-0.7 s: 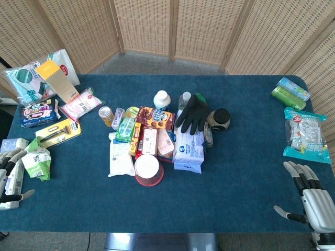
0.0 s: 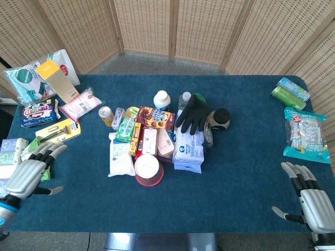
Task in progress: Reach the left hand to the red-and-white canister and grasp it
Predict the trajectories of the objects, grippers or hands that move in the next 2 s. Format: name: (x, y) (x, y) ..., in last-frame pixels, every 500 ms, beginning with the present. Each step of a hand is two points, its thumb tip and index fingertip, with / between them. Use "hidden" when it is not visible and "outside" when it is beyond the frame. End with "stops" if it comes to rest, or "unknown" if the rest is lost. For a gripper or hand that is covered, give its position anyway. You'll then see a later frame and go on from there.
red-and-white canister: (149, 170) (149, 170) (149, 170) (150, 168) (151, 164)
left robot hand: (63, 188)/(67, 146) (105, 186)/(118, 149) (132, 184)/(151, 150) (140, 180)/(159, 149) (141, 177)/(158, 147)

